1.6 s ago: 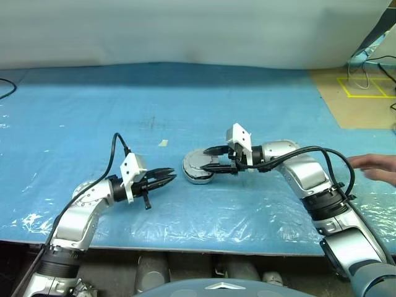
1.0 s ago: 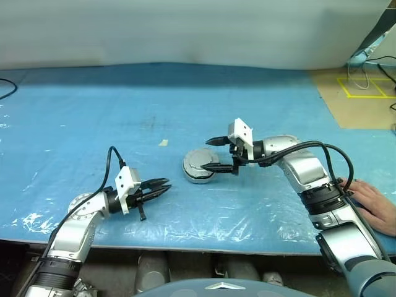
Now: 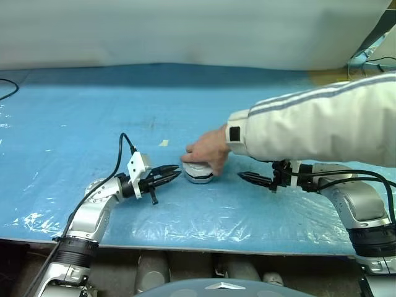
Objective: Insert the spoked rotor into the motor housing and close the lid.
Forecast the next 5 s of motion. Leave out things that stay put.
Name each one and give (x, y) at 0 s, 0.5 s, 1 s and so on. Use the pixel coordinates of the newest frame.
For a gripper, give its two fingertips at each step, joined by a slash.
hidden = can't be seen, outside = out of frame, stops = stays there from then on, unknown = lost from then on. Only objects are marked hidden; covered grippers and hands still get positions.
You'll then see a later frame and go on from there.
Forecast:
round silver motor housing: (199, 168) (202, 170) (205, 172) (207, 173) (209, 173) (210, 174) (207, 174) (205, 174) (203, 174) (201, 173) (197, 171)
round silver motor lid: (200, 163) (202, 154) (204, 145) (205, 141) (210, 147) (215, 170) (210, 169) (209, 170) (205, 170) (202, 169) (197, 167)
left gripper: (179, 166)/(181, 172) (171, 147)/(174, 151) (163, 128)/(167, 130) (182, 113)/(184, 114) (204, 139)/(207, 142) (217, 166)/(218, 170) (199, 178)/(200, 182) (183, 198)/(184, 201) (176, 200)/(177, 204) (179, 195)/(180, 198) (182, 191)/(183, 194)
right gripper: (247, 154)/(237, 174) (245, 153)/(235, 173) (243, 152)/(232, 172) (243, 152)/(233, 171) (250, 155)/(237, 173) (260, 153)/(247, 171) (243, 145)/(232, 166) (210, 155)/(206, 181) (205, 158)/(202, 179) (203, 157)/(199, 177) (198, 155)/(193, 174)

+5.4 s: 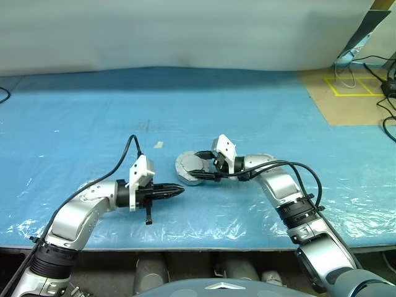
round silver motor housing: (192, 170) (192, 169) (192, 169) (193, 170) (196, 170) (199, 168) (199, 167) (199, 167) (196, 165) (193, 163) (193, 161)
left gripper: (183, 187)/(184, 190) (176, 174)/(178, 177) (173, 158)/(175, 160) (179, 158)/(181, 160) (183, 159)/(185, 161) (185, 157)/(187, 160) (185, 158)/(187, 160) (185, 159)/(187, 162) (186, 165)/(188, 168) (187, 170)/(188, 173) (174, 167)/(177, 169)
right gripper: (194, 154)/(188, 173) (193, 154)/(187, 173) (193, 154)/(186, 173) (194, 154)/(187, 173) (200, 151)/(191, 174) (212, 135)/(202, 158) (215, 160)/(210, 167) (213, 176)/(209, 172) (210, 169)/(206, 164) (207, 162)/(203, 156) (207, 158)/(204, 150)

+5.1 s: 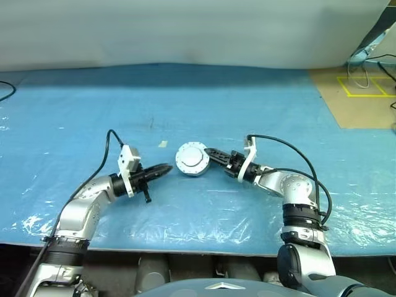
round silver motor housing: (193, 161) (187, 144) (193, 141) (192, 140) (190, 141) (188, 142) (188, 142) (188, 140) (187, 135) (187, 136) (182, 132)
round silver motor lid: (192, 158) (187, 140) (192, 138) (191, 137) (189, 138) (187, 140) (187, 140) (188, 137) (187, 132) (187, 133) (181, 129)
left gripper: (169, 165)/(173, 167) (160, 152)/(168, 160) (174, 152)/(178, 147) (175, 150)/(180, 142) (175, 150)/(180, 141) (175, 151)/(180, 139) (187, 147)/(193, 136) (191, 144)/(197, 133) (189, 137)/(194, 127) (189, 138)/(194, 127) (185, 135)/(189, 124)
right gripper: (207, 157)/(204, 149) (204, 144)/(201, 133) (209, 142)/(207, 131) (208, 140)/(206, 130) (206, 142)/(204, 131) (205, 144)/(202, 133) (205, 144)/(202, 133) (205, 141)/(202, 131) (205, 137)/(202, 127) stops

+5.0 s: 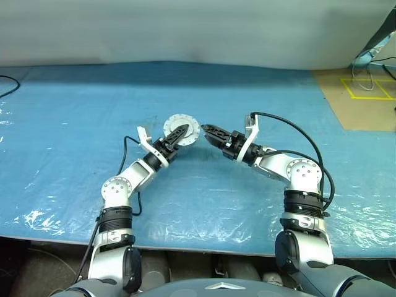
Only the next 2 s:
round silver motor housing: (182, 132) (161, 132) (142, 131) (144, 131) (139, 133)
round silver motor lid: (181, 129) (161, 129) (141, 129) (143, 129) (139, 130)
left gripper: (185, 135)/(189, 124) (164, 132)/(167, 122) (142, 133)/(142, 120) (130, 135)/(150, 133) (156, 150)/(176, 166)
right gripper: (205, 136)/(201, 126) (204, 141)/(200, 134) (202, 145)/(198, 141) (207, 147)/(203, 142) (246, 157)/(242, 148)

